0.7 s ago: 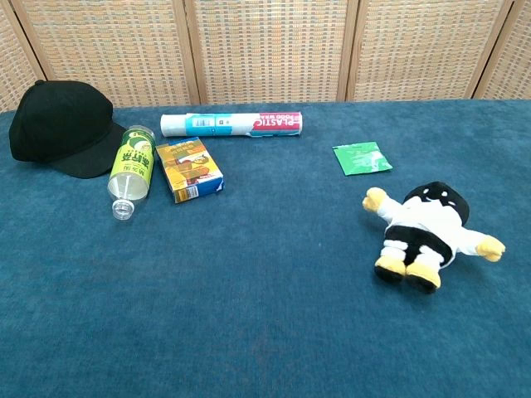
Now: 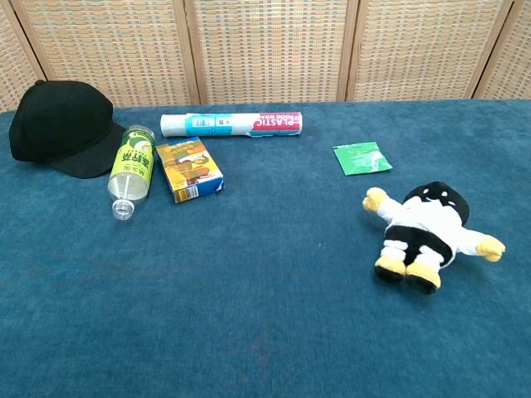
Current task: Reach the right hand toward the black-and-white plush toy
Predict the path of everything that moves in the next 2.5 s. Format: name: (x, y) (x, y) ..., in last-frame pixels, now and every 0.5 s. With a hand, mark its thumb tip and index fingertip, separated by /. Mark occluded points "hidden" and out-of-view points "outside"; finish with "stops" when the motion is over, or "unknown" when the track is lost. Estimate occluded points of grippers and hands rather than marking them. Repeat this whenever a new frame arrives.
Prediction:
right hand: outside outside outside (520, 244)/(496, 188) (509, 253)/(493, 206) (502, 265)/(487, 220)

